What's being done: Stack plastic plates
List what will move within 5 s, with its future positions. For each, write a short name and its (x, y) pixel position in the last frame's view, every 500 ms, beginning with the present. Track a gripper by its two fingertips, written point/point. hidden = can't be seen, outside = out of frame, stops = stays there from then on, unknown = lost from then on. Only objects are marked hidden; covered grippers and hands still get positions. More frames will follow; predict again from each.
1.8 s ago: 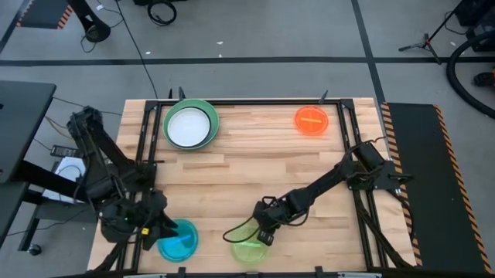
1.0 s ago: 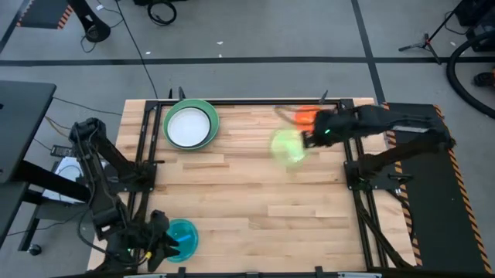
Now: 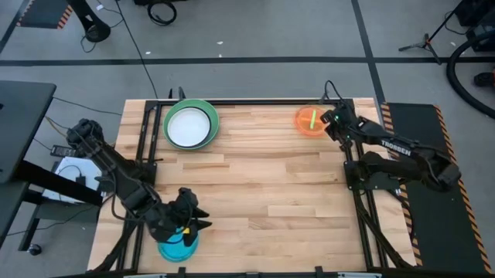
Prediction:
translucent blue plate: (177, 240) (177, 240) (177, 240) (177, 240) (177, 240) (177, 238) (180, 241) (187, 241) (236, 185) (278, 144) (285, 137)
robot's left gripper: (209, 216)/(211, 224) (205, 226)/(207, 234) (163, 218)/(168, 225) (165, 216)/(169, 223) (161, 226)/(164, 232) (160, 224)/(164, 229) (165, 226)/(168, 230) (169, 231)/(169, 231) (216, 188)/(216, 188) (259, 148)/(259, 148) (266, 137)/(266, 137)
robot's right gripper: (326, 130)/(326, 130) (317, 116)/(320, 120) (299, 133)/(302, 131) (297, 165)/(298, 162) (299, 171)/(299, 169) (301, 191)/(300, 186) (302, 213)/(302, 207) (294, 202)/(295, 197) (311, 229)/(309, 222) (314, 225)/(315, 218) (323, 151)/(329, 151)

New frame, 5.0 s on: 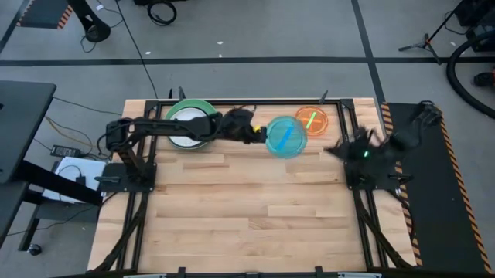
translucent blue plate: (285, 137) (276, 107) (278, 100) (281, 93) (289, 96) (305, 112) (303, 114) (302, 114) (307, 118) (311, 119) (313, 119)
robot's left gripper: (266, 137)/(266, 137) (260, 110)/(260, 110) (258, 108)/(258, 108) (250, 97)/(251, 97) (234, 83)/(239, 80) (226, 76)/(231, 73) (223, 74)/(228, 71) (226, 74)/(230, 72) (226, 73)/(230, 72) (226, 72)/(230, 72) (228, 75)/(231, 79)
robot's right gripper: (323, 151)/(329, 151) (314, 124)/(318, 126) (287, 104)/(291, 108) (285, 96)/(285, 96) (306, 105)/(307, 106) (317, 124)/(317, 124) (319, 122)/(320, 125) (307, 115)/(309, 116) (314, 127)/(314, 127) (319, 130)/(320, 129) (313, 142)/(316, 135)

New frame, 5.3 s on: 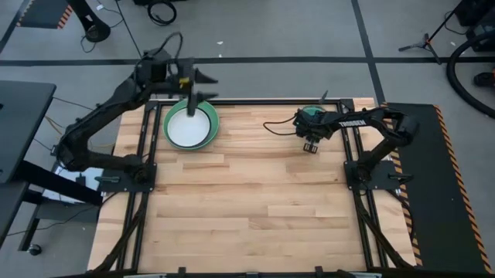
translucent green plate: (312, 120) (287, 122) (264, 134) (260, 144) (259, 148) (258, 138) hidden hidden (186, 127) stops
translucent blue plate: (312, 119) (288, 121) (265, 133) (261, 143) (259, 146) (243, 134) (186, 124) stops
orange plate: hidden (286, 124) (264, 136) (260, 146) (258, 150) (258, 140) hidden hidden (186, 127) stops
robot's left gripper: (218, 82)/(219, 94) (220, 109)/(217, 123) (241, 120)/(238, 133) (253, 134)/(249, 146) (253, 152)/(253, 154) (243, 139)/(243, 141) (195, 121)/(195, 122) (192, 126)/(193, 127) (186, 118)/(193, 127) (204, 112)/(211, 119) (204, 129)/(204, 129)
robot's right gripper: (312, 136)/(314, 133) (295, 134)/(295, 134) (278, 144)/(278, 143) (277, 154)/(277, 153) (278, 161)/(277, 160) (285, 151)/(281, 140) (286, 141)/(286, 126) (276, 140)/(277, 125) (279, 151)/(279, 135) (278, 146)/(278, 135) (299, 135)/(299, 135)

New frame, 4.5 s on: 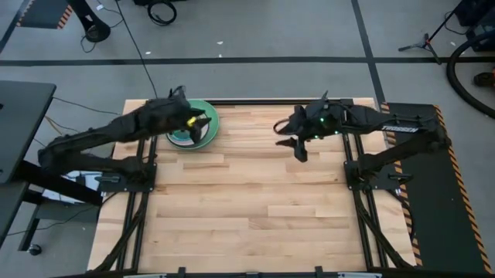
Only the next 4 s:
robot's left gripper: (204, 112)/(211, 119) (204, 129)/(204, 129) (182, 139)/(182, 139) (189, 154)/(189, 154) (191, 163)/(190, 165) stops
robot's right gripper: (278, 146)/(278, 135) (299, 135)/(299, 135) (327, 155)/(327, 155) (309, 160)/(309, 160) stops

